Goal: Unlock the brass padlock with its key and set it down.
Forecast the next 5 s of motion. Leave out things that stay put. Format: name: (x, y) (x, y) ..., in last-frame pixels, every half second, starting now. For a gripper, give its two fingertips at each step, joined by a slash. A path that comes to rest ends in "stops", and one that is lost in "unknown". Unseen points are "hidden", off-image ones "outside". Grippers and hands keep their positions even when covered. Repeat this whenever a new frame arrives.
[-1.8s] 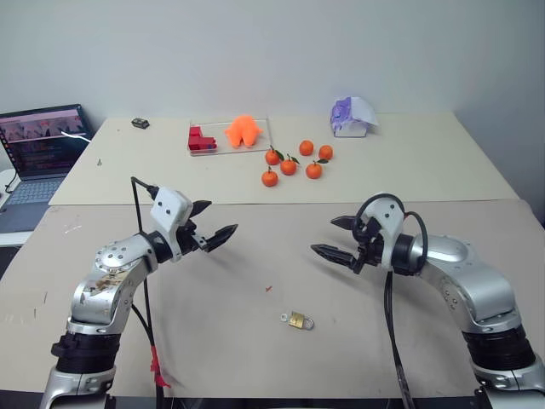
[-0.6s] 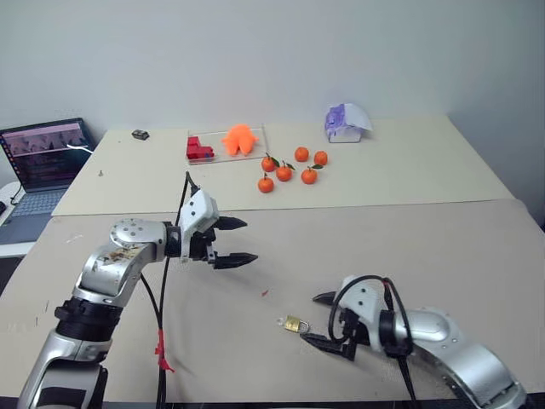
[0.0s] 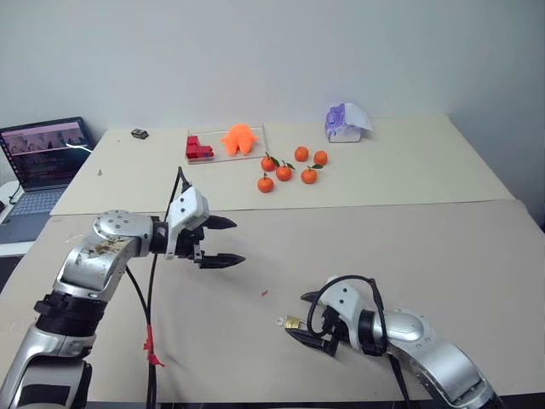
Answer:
brass padlock: (295, 324) (299, 316) (293, 297) (292, 258) (298, 259) stops
small silver key: (281, 321) (285, 314) (279, 295) (277, 259) (283, 258) stops
left gripper: (238, 225)/(246, 258) (235, 224)/(244, 257) (227, 228)/(238, 259) (228, 240)/(248, 266) (244, 250)/(251, 245) (261, 262)/(267, 259) (272, 266)/(278, 264) (277, 260)/(282, 258) (281, 256)/(284, 254) stops
right gripper: (300, 297)/(284, 329) (295, 309)/(290, 321) (289, 290)/(284, 302) (286, 250)/(284, 266) (292, 250)/(290, 267) (294, 249)/(291, 266) stops

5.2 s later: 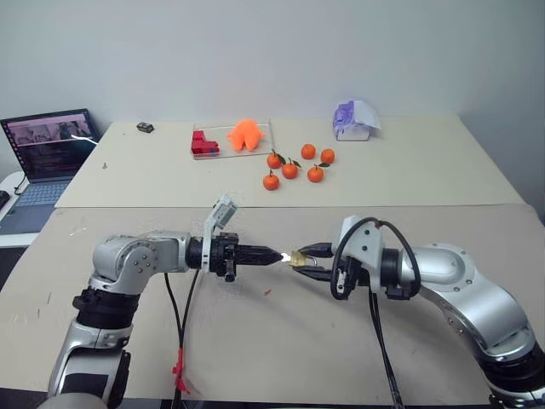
brass padlock: (302, 259) (301, 263) (300, 266) (303, 261) (305, 261) (306, 260) (307, 260) (307, 260) (302, 265) (300, 261) (292, 252)
left gripper: (281, 257)/(284, 256) (280, 262)/(282, 261) (278, 266)/(281, 265) (281, 274)/(286, 273) (286, 267)/(292, 265) (290, 260)/(298, 257) (297, 258)/(304, 255) (304, 260)/(308, 258) (301, 264)/(305, 263) (298, 260)/(301, 258) (291, 250)/(294, 248)
right gripper: (297, 251)/(292, 268) (295, 254)/(291, 272) (293, 258)/(289, 276) (298, 252)/(293, 270) (300, 251)/(295, 269) (301, 251)/(297, 269) (301, 251)/(297, 268) (301, 251)/(295, 268) (300, 254)/(293, 276) (311, 245)/(300, 278) (312, 249)/(308, 257)

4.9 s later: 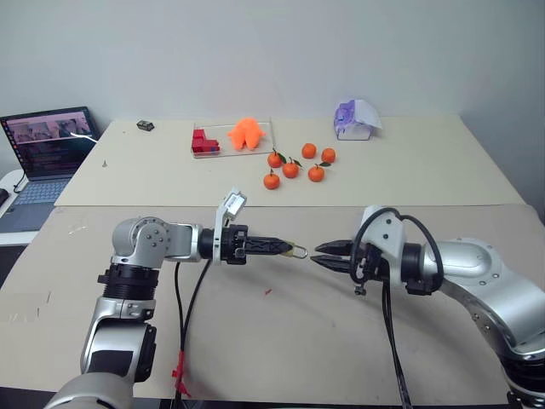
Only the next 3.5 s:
brass padlock: (292, 251) (293, 256) (295, 261) (295, 258) (296, 254) (290, 255) (290, 266) (295, 285)
left gripper: (290, 249)/(294, 247) (291, 253)/(295, 252) (292, 258)/(295, 256) (293, 254)/(296, 253) (295, 250)/(299, 248) (289, 251)/(293, 249) (290, 263)/(294, 260) (298, 280)/(301, 279)
right gripper: (314, 249)/(309, 257) (305, 250)/(302, 256) (296, 251)/(295, 255) (300, 263)/(299, 266) (305, 278)/(304, 281) (325, 259)/(322, 275) (309, 249)/(302, 293) (310, 245)/(300, 288)

